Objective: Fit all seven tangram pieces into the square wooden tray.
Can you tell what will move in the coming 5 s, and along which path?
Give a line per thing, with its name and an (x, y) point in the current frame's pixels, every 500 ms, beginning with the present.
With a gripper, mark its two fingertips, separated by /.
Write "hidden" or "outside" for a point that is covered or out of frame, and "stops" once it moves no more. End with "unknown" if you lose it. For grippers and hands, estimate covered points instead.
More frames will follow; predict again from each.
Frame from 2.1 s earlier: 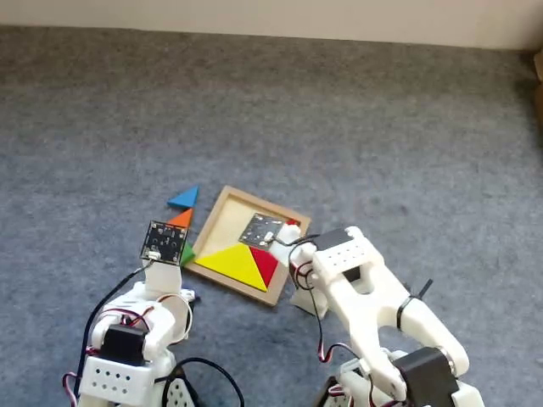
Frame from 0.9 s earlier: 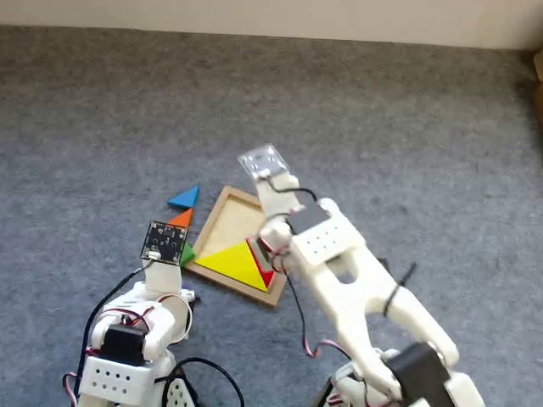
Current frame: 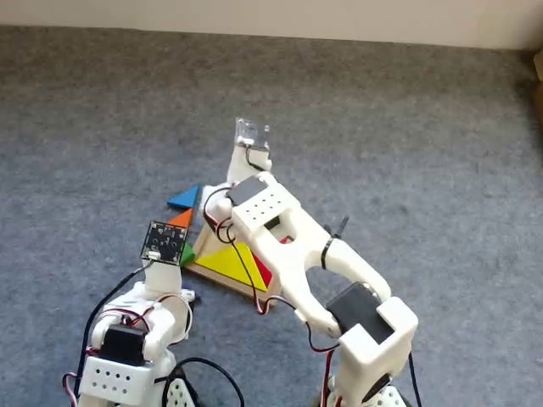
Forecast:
large red triangle: (269, 250) (269, 250) (270, 251) (271, 253) (272, 258) (275, 264) stops
small tan triangle: hidden hidden hidden (231, 218) (233, 220) (238, 224) (238, 224) (225, 233) (215, 245) (212, 249) (212, 249)
right gripper: (219, 220)/(236, 220) (216, 220)/(236, 223) (242, 217)/(260, 219) (269, 224)/(280, 224) (273, 244)/(279, 242) (273, 242)/(278, 241) (262, 229)/(267, 227) (244, 231)/(249, 229) (231, 245)/(236, 243) (235, 246)/(240, 243) (251, 231)/(255, 229)

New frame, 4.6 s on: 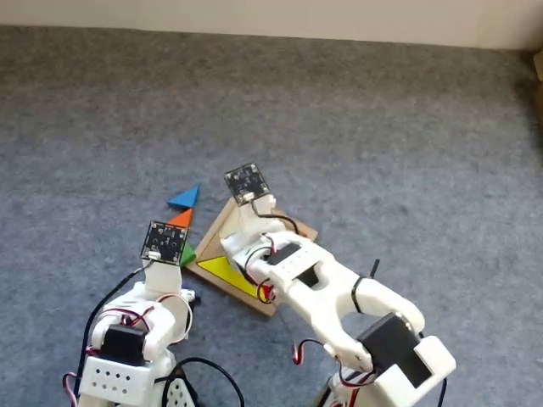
left gripper: (163, 307)/(160, 302) (163, 307)/(160, 302) (163, 307)/(160, 302) (163, 307)/(160, 302) (163, 307)/(160, 302) (163, 307)/(160, 302) (132, 273)/(128, 270) (101, 237)/(96, 237) (102, 235)/(98, 233) (114, 242)/(108, 237) (141, 251)/(129, 237)
right gripper: (237, 245)/(242, 242) (254, 227)/(259, 225) (271, 209)/(276, 208) (286, 192)/(290, 192) (305, 178)/(309, 178) (337, 179)/(341, 179) (349, 215)/(354, 215) (354, 256)/(359, 255) (350, 281)/(356, 280) stops

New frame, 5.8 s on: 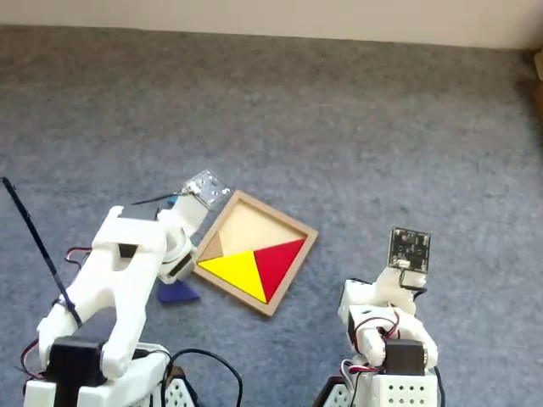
green square: hidden hidden (176, 252) (175, 250) (171, 247) (182, 240) (214, 228) (240, 221) (244, 221) (243, 227) (243, 233)
left gripper: (183, 266)/(161, 237) (183, 265)/(161, 236) (181, 263)/(159, 235) (182, 262)/(163, 237) (182, 259)/(165, 236) (192, 253)/(175, 229) (221, 242)/(207, 217) (242, 240)/(232, 212) (245, 242)/(237, 212) (239, 246)/(231, 212) (234, 246)/(225, 211)

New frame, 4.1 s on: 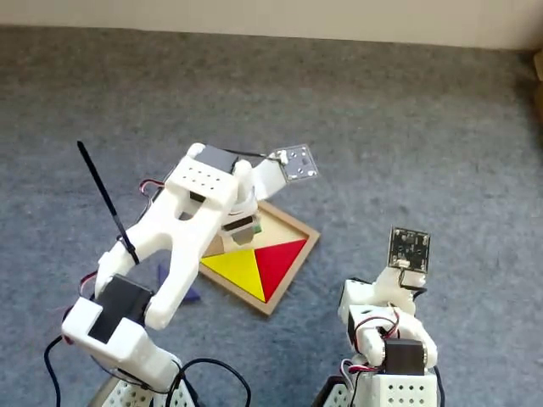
green square: (243, 221) (243, 228) (243, 233) (241, 234) (238, 238) (235, 239) stops
small light blue triangle: hidden hidden hidden hidden hidden hidden hidden hidden (182, 194) (180, 199) (169, 206)
left gripper: (244, 242)/(237, 212) (238, 247)/(230, 212) (235, 241)/(225, 208) (241, 229)/(230, 208) (252, 236)/(246, 227) (241, 226)/(234, 217) (225, 211)/(216, 200) (211, 206)/(194, 189) (196, 204)/(171, 180) (193, 207)/(170, 186) (182, 211)/(160, 190)

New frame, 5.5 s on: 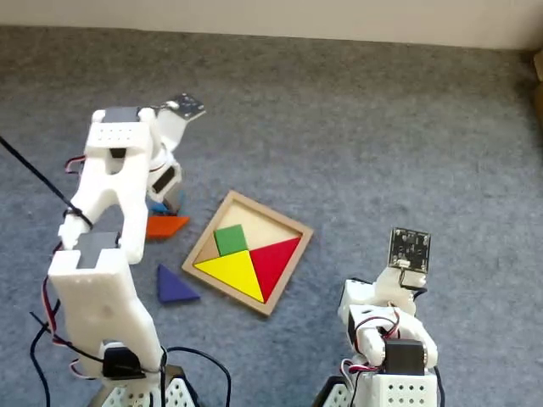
small light blue triangle: (167, 203) hidden hidden hidden (170, 204) (168, 204) (168, 205) (174, 205) (184, 204) hidden hidden
left gripper: (174, 213)/(155, 192) (175, 221)/(157, 197) (177, 224)/(160, 199) (174, 217)/(161, 200) (175, 213)/(160, 195) (187, 209)/(163, 191) (190, 214)/(164, 196) (194, 214)/(172, 197) (203, 215)/(184, 198) (231, 229)/(222, 209) (245, 240)/(244, 220)

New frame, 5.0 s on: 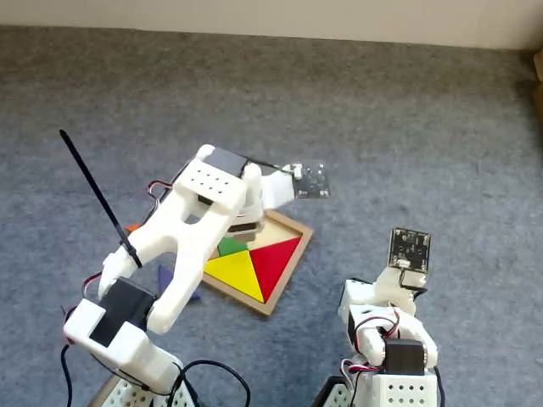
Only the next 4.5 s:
left gripper: (245, 240)/(244, 220) (240, 242)/(243, 221) (247, 253)/(257, 225) (255, 227)/(255, 208) (256, 225)/(256, 208) (256, 226)/(257, 210) (257, 231)/(256, 211) (257, 235)/(255, 211) (258, 222)/(254, 201) (259, 210)/(252, 192)

